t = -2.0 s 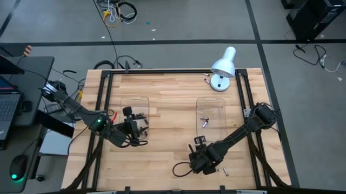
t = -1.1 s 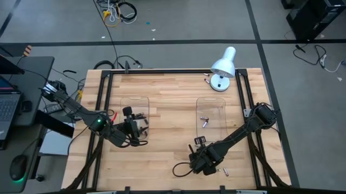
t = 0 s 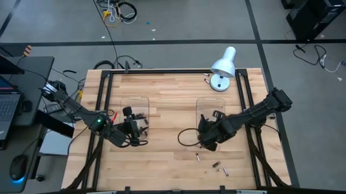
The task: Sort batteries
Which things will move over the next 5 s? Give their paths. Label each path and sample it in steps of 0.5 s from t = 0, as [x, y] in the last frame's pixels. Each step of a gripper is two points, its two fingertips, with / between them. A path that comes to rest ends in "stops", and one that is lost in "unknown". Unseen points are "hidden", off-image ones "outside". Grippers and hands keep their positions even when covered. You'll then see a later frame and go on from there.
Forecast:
robot's left gripper: [146, 118]/[149, 126] [147, 119]/[149, 128] [147, 121]/[149, 130] [149, 128]/[150, 137] stops
robot's right gripper: [209, 131]/[209, 130] [204, 137]/[205, 133] [197, 158]/[198, 154] [198, 164]/[199, 160] [200, 166]/[202, 163] [195, 158]/[197, 155] [195, 158]/[198, 156] [197, 158]/[199, 156] [196, 159]/[197, 158] [195, 160]/[195, 160] [187, 147]/[187, 147]

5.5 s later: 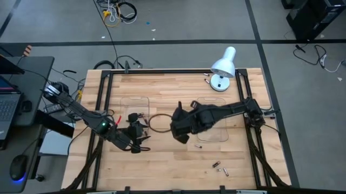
thick silver battery: hidden hidden [204, 118] [205, 115] [205, 111] [205, 108] stops
robot's left gripper: [150, 127]/[151, 136] [151, 126]/[152, 135] [152, 126]/[153, 135] [152, 127]/[153, 136] [153, 127]/[153, 136] [153, 127]/[153, 136] [153, 128]/[153, 138] [169, 144]/[168, 154] [189, 146]/[189, 154] [195, 143]/[195, 151] [196, 141]/[195, 149]
robot's right gripper: [183, 121]/[183, 121] [208, 113]/[208, 113] [209, 119]/[212, 117] [190, 147]/[191, 143] [195, 154]/[195, 154] [195, 152]/[195, 152] [197, 159]/[197, 159] [211, 151]/[211, 151] stops

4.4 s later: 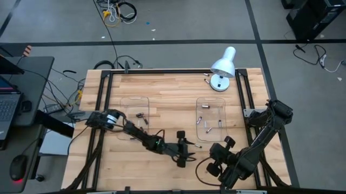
slim silver battery: [198, 146] [198, 146] [198, 146] [197, 148] [193, 154] [188, 159] [182, 162] [176, 164] [175, 164] [174, 164] [188, 149]
robot's left gripper: [195, 143]/[195, 152] [196, 142]/[195, 150] [197, 142]/[195, 150] [195, 146]/[194, 146] [193, 152]/[193, 153] [184, 158]/[184, 158] [176, 162]/[176, 162] [174, 163]/[174, 164] [173, 162]/[173, 163] [173, 161]/[173, 163] [177, 148]/[176, 155]
robot's right gripper: [211, 151]/[211, 151] [210, 151]/[210, 151] [209, 150]/[209, 150] [209, 149]/[209, 149] [206, 151]/[206, 151] [199, 155]/[199, 155] [180, 166]/[180, 166] [175, 171]/[176, 167] [172, 167]/[173, 162] [171, 164]/[171, 163] [185, 149]/[185, 148]

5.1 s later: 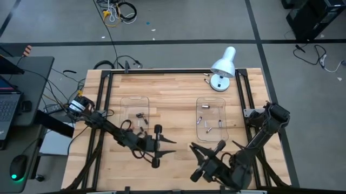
slim silver battery: [191, 145] [199, 128] [208, 122] hidden hidden hidden [204, 133] stops
robot's left gripper: [176, 144]/[176, 151] [172, 149]/[171, 157] [171, 152]/[169, 159] [171, 152]/[170, 159] [172, 152]/[170, 160] [171, 156]/[169, 162] [171, 155]/[170, 162] [171, 153]/[170, 160] [172, 148]/[171, 155] stops
robot's right gripper: [190, 144]/[191, 143] [198, 129]/[199, 128] [210, 120]/[210, 119] [205, 122]/[206, 122] [205, 125]/[206, 123] [198, 147]/[198, 144] [206, 174]/[205, 170] [210, 178]/[208, 171] [208, 177]/[206, 169] stops

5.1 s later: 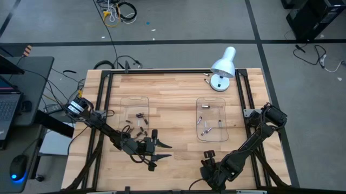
robot's right gripper: [207, 175]/[205, 168] [209, 176]/[207, 170] [207, 175]/[205, 168] [207, 176]/[206, 171] [206, 175]/[205, 171] [208, 171]/[208, 170] [216, 135]/[216, 134] [211, 128]/[212, 123] [219, 165]/[218, 159] [224, 176]/[223, 168] [221, 174]/[219, 165]

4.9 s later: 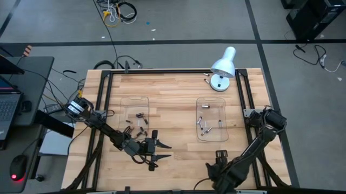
silver and black battery: hidden hidden hidden hidden hidden hidden hidden [208, 118] [211, 118] [216, 119] [217, 120]
robot's right gripper: [220, 174]/[219, 165] [220, 175]/[219, 167] [219, 173]/[219, 167] [220, 172]/[219, 170] [222, 154]/[222, 152] [208, 126]/[208, 124] [209, 129]/[210, 124] [212, 167]/[211, 162] [219, 172]/[218, 167] [218, 167]/[217, 162] [218, 167]/[218, 165]

